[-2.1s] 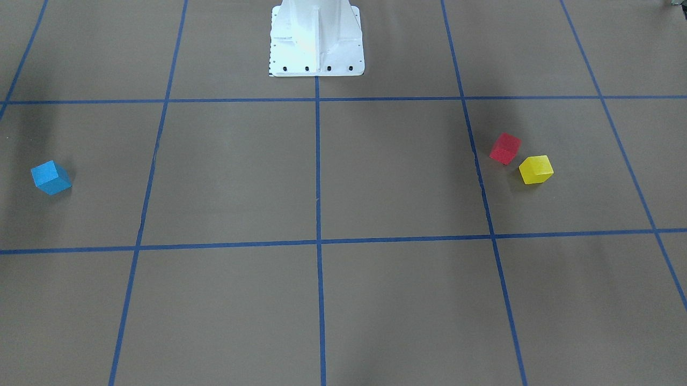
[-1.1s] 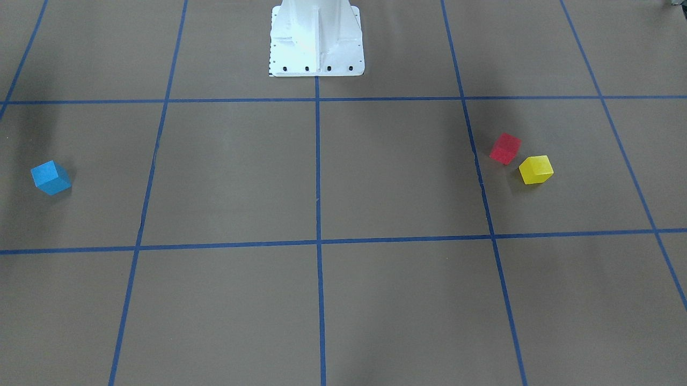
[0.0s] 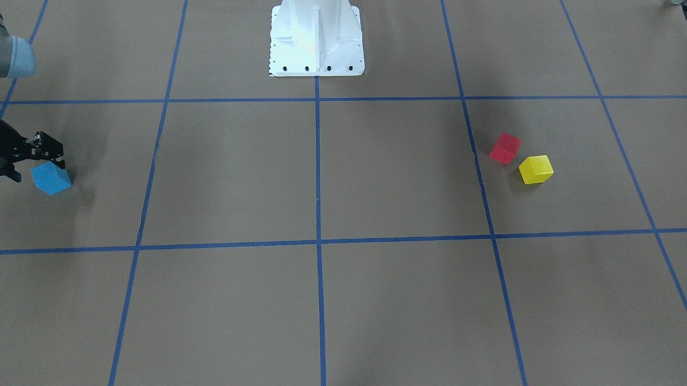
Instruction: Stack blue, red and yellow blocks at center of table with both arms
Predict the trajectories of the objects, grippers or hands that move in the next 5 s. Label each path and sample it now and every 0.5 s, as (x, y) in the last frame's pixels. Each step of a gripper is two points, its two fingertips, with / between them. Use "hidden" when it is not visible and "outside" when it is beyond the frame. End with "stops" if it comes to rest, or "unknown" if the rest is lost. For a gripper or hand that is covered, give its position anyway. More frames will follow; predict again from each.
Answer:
blue block: (52, 178) (52, 178) (51, 179) (113, 184) (192, 190) (252, 193) (300, 194) (317, 194) stops
robot's left gripper: outside outside outside outside outside outside outside outside outside (671, 142)/(631, 138) (564, 143)/(525, 132)
robot's right gripper: (62, 167)/(21, 179) (57, 169)/(17, 182) (61, 169)/(23, 182) (74, 168)/(53, 176) (175, 181)/(155, 184) (290, 192)/(268, 192) (324, 193)/(303, 190) (328, 191)/(307, 189) (341, 185)/(304, 185) (313, 171)/(274, 176) (259, 171)/(219, 176)

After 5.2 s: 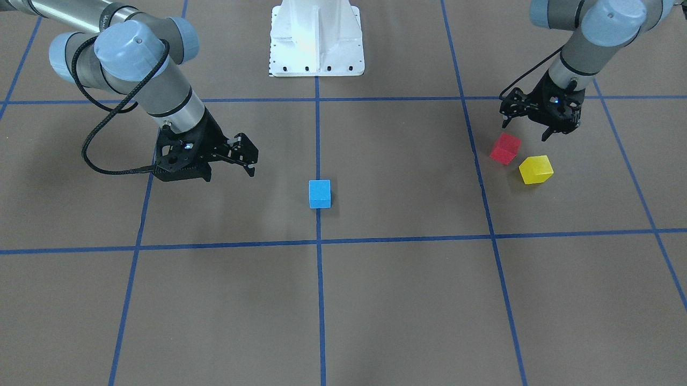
red block: (505, 149) (505, 149) (505, 149) (505, 149) (504, 149) (502, 149) (499, 149) (489, 148) (479, 147) (428, 162) (363, 182)
robot's left gripper: (542, 140)/(506, 128) (532, 138)/(497, 125) (525, 145)/(491, 132) (523, 147)/(490, 134) (518, 148)/(488, 135) (514, 149)/(487, 138) (512, 150)/(487, 140) (512, 152)/(487, 141) (497, 151)/(478, 143) (429, 150)/(409, 145) (352, 177)/(329, 174)
robot's right gripper: (252, 174)/(212, 179) (245, 177)/(205, 181) (244, 177)/(204, 181) (243, 177)/(203, 181) (243, 177)/(203, 181) (244, 177)/(205, 181) (245, 177)/(205, 181) (245, 177)/(205, 181) (243, 176)/(203, 180) (199, 175)/(158, 178) (138, 180)/(95, 183)

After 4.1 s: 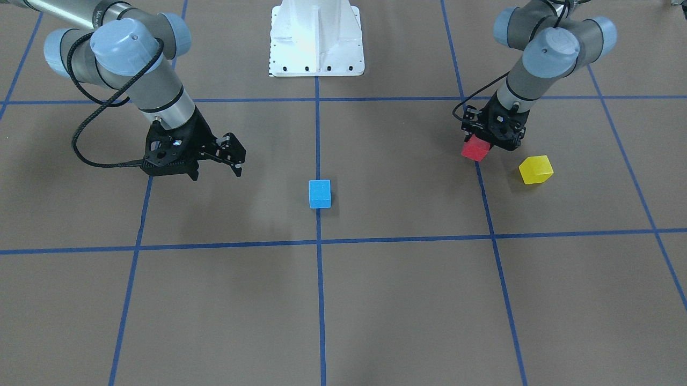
red block: (477, 147) (411, 167) (346, 187) (316, 195) (319, 192) (321, 189) (320, 187) (320, 185) stops
robot's left gripper: (484, 150)/(465, 143) (406, 153)/(385, 148) (339, 187)/(316, 184) (325, 198)/(301, 197) (329, 193)/(305, 194) (332, 189)/(310, 190) (330, 186)/(308, 187) stops
robot's right gripper: (237, 174)/(198, 178) (180, 178)/(139, 180) (132, 180)/(90, 183) stops

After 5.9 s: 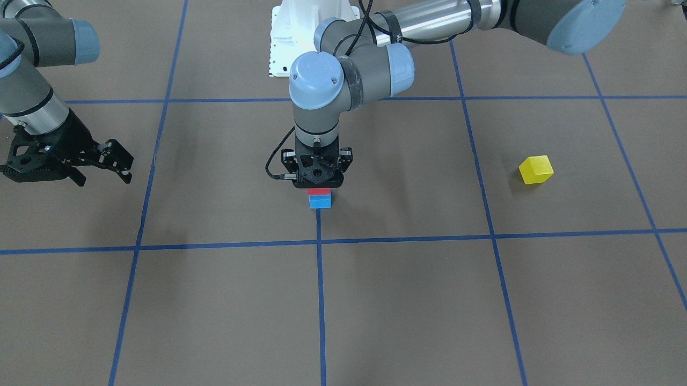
robot's left gripper: (329, 181)/(306, 182) (329, 182)/(307, 182) (329, 182)/(307, 183) (329, 183)/(306, 183) (330, 184)/(307, 185) (338, 181)/(298, 181) (381, 155)/(340, 153) (507, 162)/(468, 158) (567, 177)/(531, 174) stops
robot's right gripper: (129, 180)/(86, 183) (129, 180)/(86, 183) (129, 181)/(86, 184) (128, 181)/(86, 184) (128, 181)/(85, 184) (128, 181)/(85, 184) (99, 183)/(54, 186) (56, 186)/(10, 191) stops

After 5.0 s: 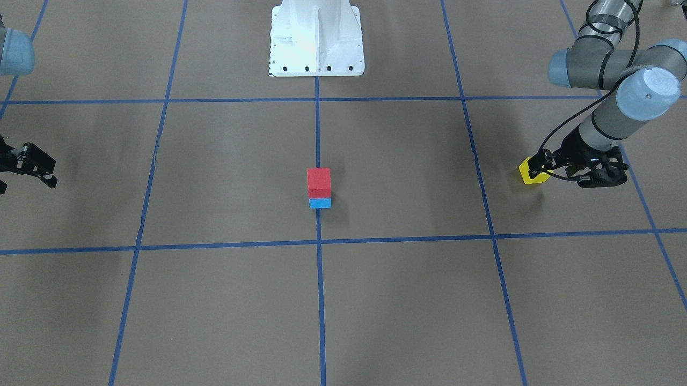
yellow block: (536, 169) (527, 166) (517, 163) (482, 164) (421, 167) (361, 171) (327, 174) (321, 175) stops
robot's left gripper: (567, 175)/(532, 177) (558, 174)/(525, 176) (535, 169)/(516, 169) (492, 166)/(471, 166) (397, 161)/(373, 161) (345, 177)/(320, 178) (337, 180)/(313, 181) (334, 180)/(310, 182) stops

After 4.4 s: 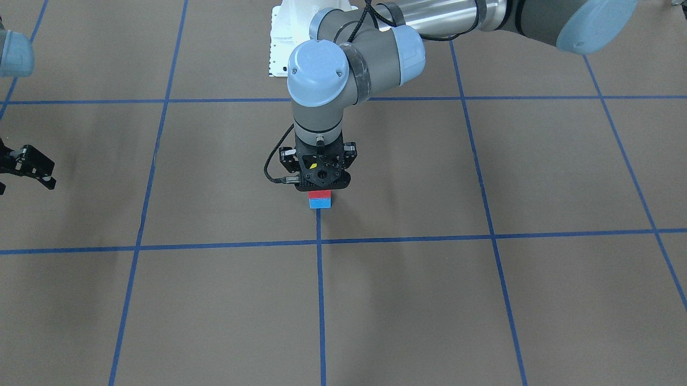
robot's left gripper: (331, 177)/(307, 179) (331, 176)/(307, 178) (330, 176)/(306, 178) (329, 176)/(305, 177) (337, 174)/(297, 176) (360, 155)/(318, 155) (493, 136)/(449, 131) (642, 152)/(596, 142) outside/(681, 156) outside outside
robot's right gripper: (52, 186)/(5, 191) (52, 186)/(5, 192) (52, 186)/(5, 192) (53, 187)/(6, 192) (53, 187)/(6, 192) (42, 187)/outside outside outside outside outside outside

